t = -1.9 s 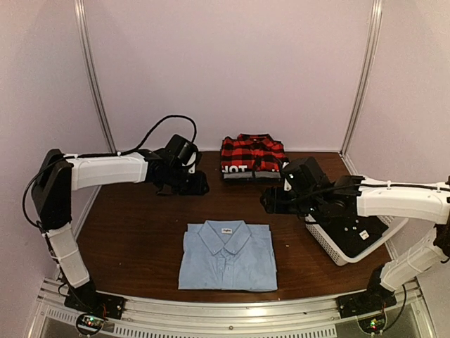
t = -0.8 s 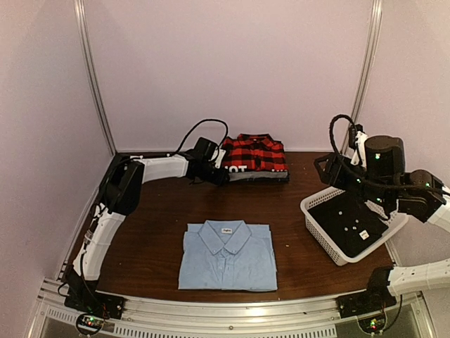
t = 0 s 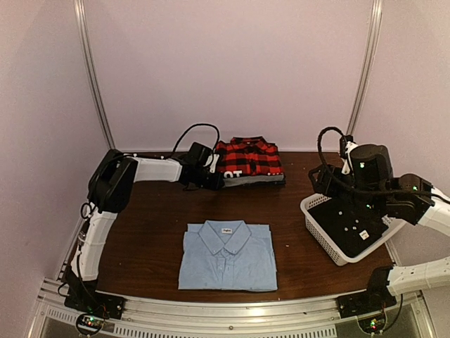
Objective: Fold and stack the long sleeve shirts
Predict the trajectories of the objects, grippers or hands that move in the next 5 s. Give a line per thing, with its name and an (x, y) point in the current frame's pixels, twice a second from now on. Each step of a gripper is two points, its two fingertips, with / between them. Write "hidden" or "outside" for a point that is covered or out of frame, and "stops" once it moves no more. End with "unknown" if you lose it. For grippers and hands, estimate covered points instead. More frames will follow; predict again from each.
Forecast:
light blue folded shirt: (228, 256) (228, 256) (228, 256) (228, 256) (228, 256) (228, 256) (228, 256) (226, 257) (224, 236) (214, 190) (208, 174)
folded shirt stack with red plaid shirt: (250, 163) (231, 174) (218, 181) (214, 183) (214, 183) (214, 183) (214, 183) (214, 183) (214, 183) hidden (214, 183)
robot's left gripper: (223, 185)/(223, 185) (197, 196)/(198, 196) (183, 203)/(184, 203) (175, 203)/(182, 203) (168, 219)/(178, 218) (174, 255)/(185, 255) (184, 258)/(193, 257) (191, 258)/(191, 258) (197, 231)/(197, 231) (189, 185)/(189, 185) (182, 166)/(182, 166)
robot's right gripper: (310, 173)/(329, 178) (292, 186)/(311, 190) (277, 201)/(296, 203) (272, 214)/(291, 215) (269, 233)/(287, 233) (264, 248)/(281, 247) (258, 255)/(271, 254) (264, 255)/(265, 255) (257, 230)/(257, 230) (245, 181)/(246, 181) (237, 163)/(237, 163)

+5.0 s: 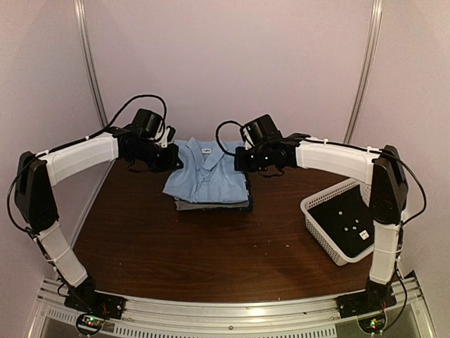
light blue folded shirt: (207, 173) (209, 174) (209, 177) (209, 177) (209, 177) (209, 177) (209, 177) (200, 176) (165, 169) (145, 164) (133, 162)
folded shirt stack with red plaid shirt: (214, 183) (214, 183) (214, 183) (214, 183) (214, 183) (214, 183) (214, 183) (205, 181) (171, 175) (150, 170) (139, 168)
robot's left gripper: (182, 166)/(182, 166) (183, 167)/(184, 166) (171, 177)/(180, 174) (164, 168)/(179, 165) (217, 151)/(238, 151) (261, 181)/(282, 185) (259, 198)/(279, 202) (246, 196)/(265, 197) (204, 185)/(222, 184) (176, 177)/(193, 175) (170, 174)/(186, 174)
robot's right gripper: (237, 163)/(238, 163) (241, 164)/(242, 164) (243, 169)/(251, 170) (253, 157)/(271, 158) (275, 135)/(302, 140) (295, 128)/(320, 137) (301, 127)/(326, 138) (301, 134)/(325, 145) (299, 140)/(323, 150) (299, 142)/(324, 153) (299, 146)/(324, 156)

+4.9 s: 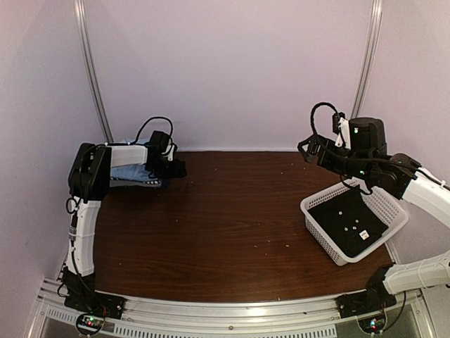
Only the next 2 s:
robot's left gripper: (169, 175)/(186, 174) (176, 156)/(193, 157) (188, 146)/(207, 150) (165, 159)/(187, 163) (160, 162)/(182, 163)
robot's right gripper: (299, 145)/(324, 156) (297, 151)/(321, 161) (296, 161)/(321, 169) (305, 159)/(329, 169) (312, 157)/(336, 168)

